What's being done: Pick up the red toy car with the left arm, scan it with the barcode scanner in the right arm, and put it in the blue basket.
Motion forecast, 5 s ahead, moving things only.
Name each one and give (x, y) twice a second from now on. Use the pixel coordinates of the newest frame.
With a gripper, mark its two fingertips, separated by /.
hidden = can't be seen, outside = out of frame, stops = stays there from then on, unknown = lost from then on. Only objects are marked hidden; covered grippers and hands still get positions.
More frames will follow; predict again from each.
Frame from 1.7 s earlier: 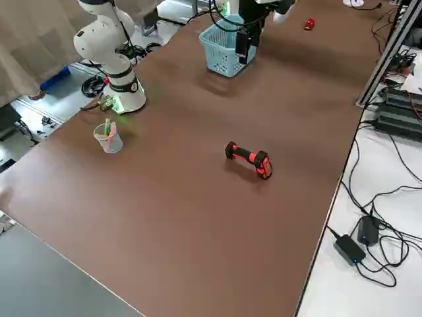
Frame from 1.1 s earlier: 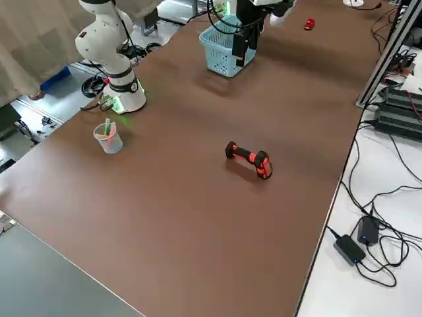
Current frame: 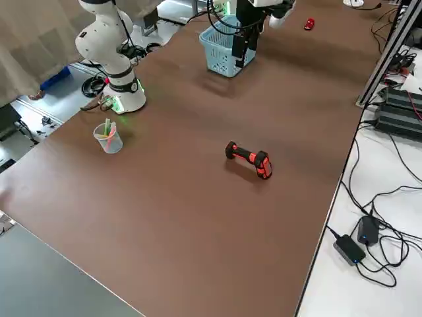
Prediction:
red and black barcode scanner: (251, 159) (251, 159) (251, 159) (251, 159) (251, 159) (251, 159) (251, 159) (251, 159) (251, 155) (254, 145) (256, 135)
red toy car: (309, 24) (309, 24) (309, 24) (309, 24) (309, 24) (309, 24) (309, 24) (309, 24) (310, 23) (313, 19) (316, 15)
robot's left gripper: outside outside outside outside (327, 5)/(314, 0) (321, 16)/(309, 10) (316, 23)/(304, 18) (316, 22)/(304, 18) (316, 23)/(304, 19) (314, 23)/(307, 21) (321, 16)/(314, 14)
robot's right gripper: (240, 66)/(252, 50) (240, 66)/(252, 50) (240, 82)/(252, 66) (249, 119)/(260, 103) (251, 137)/(261, 122) (252, 157)/(262, 142) (246, 163)/(255, 149) (246, 162)/(253, 152) (247, 161)/(251, 154) (247, 160)/(251, 154) (253, 137)/(257, 131)

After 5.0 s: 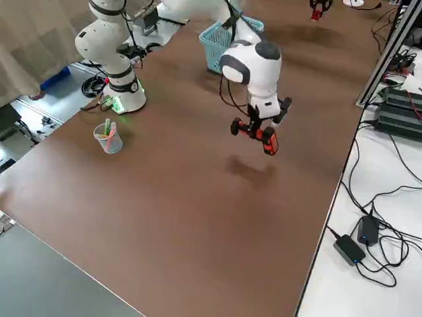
red and black barcode scanner: (256, 135) (262, 99) (267, 67) (269, 51) hidden hidden (257, 42) (256, 53) (255, 67) (255, 81) (260, 107)
red toy car: (316, 15) (316, 17) (312, 20) (307, 22) hidden hidden (284, 26) hidden hidden hidden hidden
robot's left gripper: (321, 16)/(314, 14) (325, 16)/(317, 15) (319, 20)/(310, 19) (307, 22)/(298, 20) (293, 26)/(284, 23) (290, 29)/(281, 27) (290, 29)/(281, 27) (289, 32)/(280, 29) (288, 30)/(279, 28) (258, 21)/(251, 17) (239, 23)/(232, 20)
robot's right gripper: (253, 137)/(257, 131) (263, 98)/(267, 92) (263, 72)/(267, 65) (269, 45)/(272, 36) (270, 34)/(272, 26) (268, 35)/(270, 27) (259, 41)/(261, 33) (254, 37)/(256, 28) (256, 51)/(257, 42) (253, 85)/(255, 76) (264, 124)/(267, 116)

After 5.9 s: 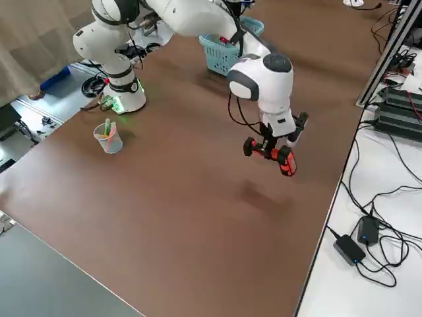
red and black barcode scanner: (271, 155) (270, 162) (268, 169) stops
robot's left gripper: (234, 39)/(228, 35) (231, 44)/(226, 40) (232, 53)/(227, 49) (233, 55)/(228, 52) (234, 56)/(229, 52) (235, 56)/(229, 52) (236, 56)/(230, 51) (239, 46)/(232, 41) (257, 22)/(248, 17) outside outside
robot's right gripper: (268, 157)/(272, 150) (266, 166)/(270, 160) (265, 170)/(269, 164) (266, 173)/(270, 167) (264, 176)/(270, 164) (264, 173)/(273, 156) (260, 138)/(271, 120) (247, 88)/(259, 71) (233, 55)/(246, 40) (222, 40)/(237, 25) (215, 38)/(231, 24)

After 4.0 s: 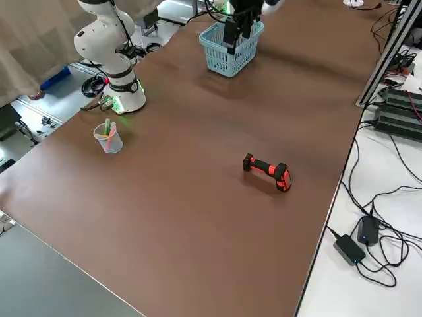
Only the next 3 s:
robot's left gripper: (257, 22)/(248, 17) outside outside outside outside outside outside
robot's right gripper: (233, 55)/(246, 40) (222, 40)/(237, 25) (215, 38)/(231, 24) (210, 44)/(228, 29) (212, 44)/(230, 29) (215, 42)/(232, 28) (218, 46)/(234, 31)

